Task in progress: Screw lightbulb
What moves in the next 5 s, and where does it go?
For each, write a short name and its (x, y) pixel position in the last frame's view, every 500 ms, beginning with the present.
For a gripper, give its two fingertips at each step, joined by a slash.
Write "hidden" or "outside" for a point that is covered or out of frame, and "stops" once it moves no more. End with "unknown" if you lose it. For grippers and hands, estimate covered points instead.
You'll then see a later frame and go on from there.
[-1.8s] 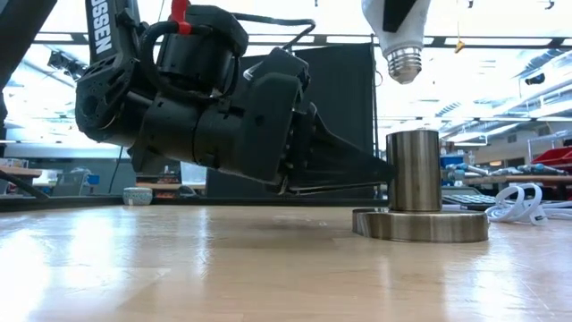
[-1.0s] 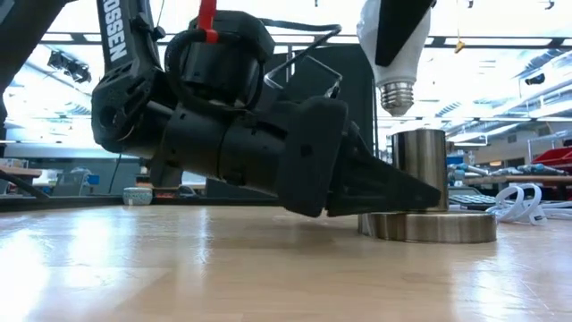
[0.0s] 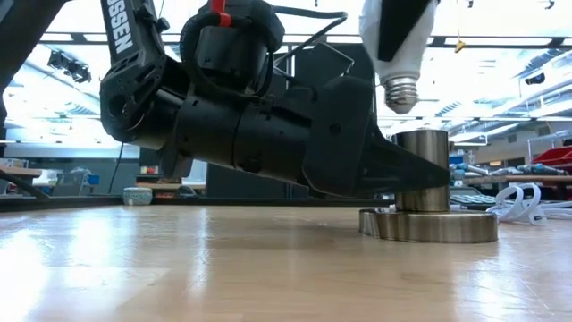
white lightbulb: (399, 44) (359, 52) (295, 78) (282, 100) (286, 108) (289, 111) (289, 111) (288, 111) (288, 111) (291, 112) (284, 112)
brushed metal lamp base with socket: (427, 191) (336, 189) (286, 189) (282, 190) (284, 189) (289, 189) stops
white bundled power cord: (523, 204) (500, 207) (450, 205) (442, 205) stops
robot's left gripper: (422, 189)/(441, 189) (341, 190)/(349, 188) (291, 195)/(296, 194) (284, 198)/(290, 198) (287, 199)/(291, 200) (298, 194)/(300, 192) (302, 192)/(304, 189) (303, 194)/(307, 190) (301, 199)/(305, 194) (300, 198)/(305, 193) (299, 196)/(305, 189)
robot's right gripper: (384, 63)/(384, 75) (345, 67)/(347, 75) (282, 85)/(287, 90) (272, 107)/(274, 113) (285, 121)/(272, 126) (290, 115)/(268, 120) (283, 120)/(260, 124) (286, 135)/(269, 139) (294, 137)/(284, 144) (292, 138)/(293, 146) (277, 137)/(299, 145)

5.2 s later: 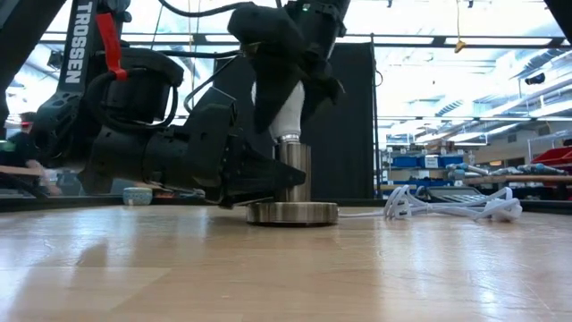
white lightbulb: (280, 112) (282, 117) (286, 119) (287, 119) (287, 119) (287, 119) (287, 119) (289, 119) (294, 115) (291, 104) (290, 101)
robot's right gripper: (261, 131)/(284, 141) (293, 134)/(311, 142) (315, 102)/(324, 109) (313, 85)/(311, 108) (298, 77)/(292, 108) (275, 76)/(274, 110) (273, 112)/(272, 139) (279, 116)/(277, 137) (292, 121)/(283, 134) (289, 101)/(272, 113) (290, 117)/(273, 120)

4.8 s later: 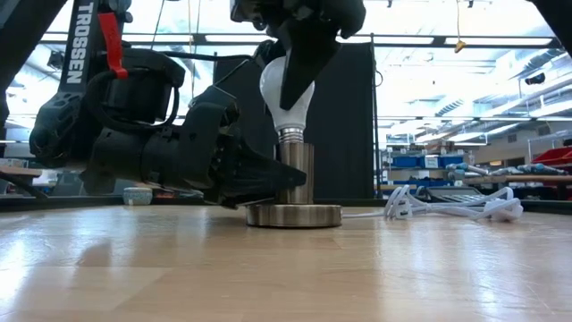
white lightbulb: (288, 98) (294, 106) (293, 104) (292, 103) (291, 105) (290, 108) (289, 110) (283, 112) (273, 115) stops
robot's right gripper: (286, 108)/(270, 115) (297, 135)/(272, 133) (297, 133)/(271, 133) (299, 130)/(274, 135) (288, 127)/(278, 136) (284, 132)/(289, 143) (265, 136)/(287, 148) (274, 146)/(304, 155) (294, 136)/(322, 150) (299, 80)/(319, 94) (319, 4)/(340, 41)

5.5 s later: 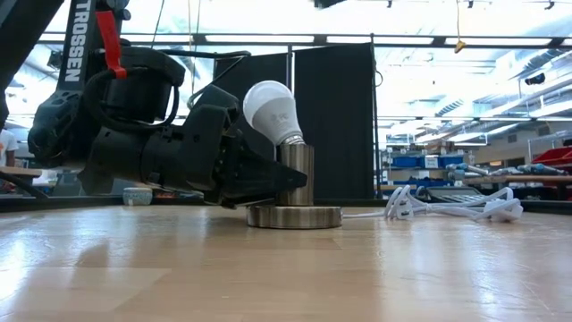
white lightbulb: (273, 115) (273, 115) (270, 113) (271, 113) (273, 114) (276, 111) (281, 104) (285, 98) (295, 84) (296, 58) (306, 23)
brushed metal lamp base with socket: (294, 189) (294, 189) (292, 189) (293, 189) (293, 189) (294, 189) (295, 189) (296, 189) (297, 184) (325, 148) (346, 109)
white bundled power cord: (443, 205) (443, 205) (443, 205) (443, 205) (443, 205) (443, 205) (443, 205) (443, 205) (444, 205) (469, 204) (493, 200)
robot's left gripper: (300, 201)/(304, 196) (300, 201)/(304, 196) (301, 196)/(305, 192) (301, 198)/(305, 195) (301, 197)/(305, 194) (302, 199)/(306, 196) (303, 200)/(307, 197) (303, 200)/(307, 196) (304, 192)/(309, 185) (337, 151)/(340, 139) (358, 114)/(348, 94)
robot's right gripper: outside/(316, 11) outside outside/(351, 46) (318, 72)/(317, 110) (287, 92)/(292, 129) (260, 105)/(269, 138) (249, 109)/(257, 133) (254, 90)/(260, 114) (266, 65)/(277, 85) (263, 45)/(271, 69) outside/(272, 36)

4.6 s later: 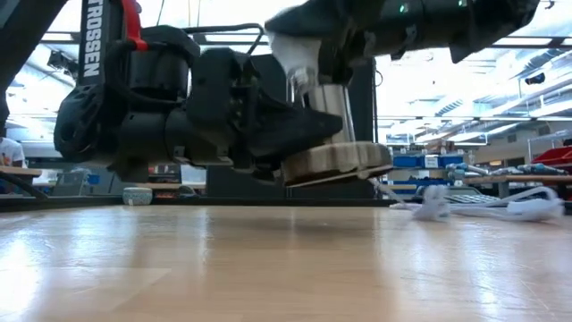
white lightbulb: (296, 52) (308, 15) (315, 10) (322, 5) (328, 1) (326, 4) (320, 10) (321, 19) (330, 19) (338, 32) (345, 64)
brushed metal lamp base with socket: (332, 140) (349, 102) (351, 84) (352, 66) (354, 54) (358, 66) (358, 76) (359, 101) (341, 118) (318, 128) (314, 127)
white bundled power cord: (476, 204) (497, 199) (496, 195) (496, 192) (495, 191) (494, 197) (490, 198) (487, 201) (482, 202) (467, 202) (460, 202)
robot's left gripper: (342, 145)/(342, 130) (362, 103)/(348, 82) (360, 72)/(343, 49) (359, 47)/(345, 22) (361, 51)/(352, 25) (358, 62)/(360, 39) (359, 76)/(364, 56) (363, 111)/(370, 95) (350, 126)/(359, 113) (321, 128)/(329, 117) (313, 133)/(321, 123)
robot's right gripper: (268, 30)/(272, 58) outside/(272, 34) outside/(273, 19) outside outside (308, 22)/(312, 43) (316, 22)/(321, 42) (314, 33)/(320, 49) (323, 33)/(328, 45) (330, 34)/(337, 49) (346, 78)/(351, 91)

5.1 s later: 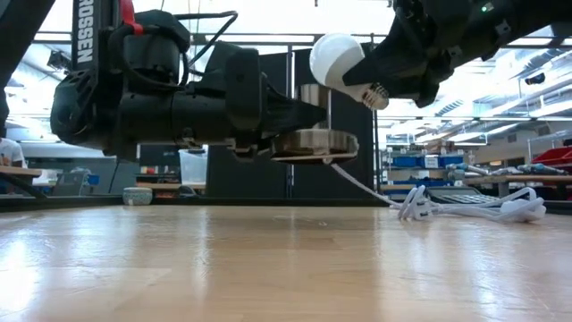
white lightbulb: (347, 71) (363, 62) (333, 25) (317, 25) (316, 35) (315, 45) (315, 51) (318, 50) (319, 54) (322, 68) (326, 82)
brushed metal lamp base with socket: (315, 126) (317, 121) (316, 127) (317, 119) (316, 121) (315, 122) (315, 125) (316, 126) (315, 131) (313, 147) (310, 163)
robot's left gripper: (317, 128)/(325, 117) (320, 123)/(327, 111) (323, 130)/(328, 121) (322, 121)/(328, 110) (322, 121)/(327, 110) (320, 122)/(325, 111) (323, 131)/(325, 123) (324, 130)/(325, 121) (323, 128)/(325, 117) (323, 141)/(324, 132) (322, 156)/(323, 150)
robot's right gripper: (345, 83)/(349, 96) (346, 84)/(349, 98) (320, 46)/(323, 60) (304, 47)/(308, 63) (303, 77)/(307, 89) (316, 73)/(319, 90) (358, 70)/(352, 93) (370, 37)/(359, 66) (354, 37)/(340, 69) (343, 28)/(330, 62) (367, 34)/(352, 66)

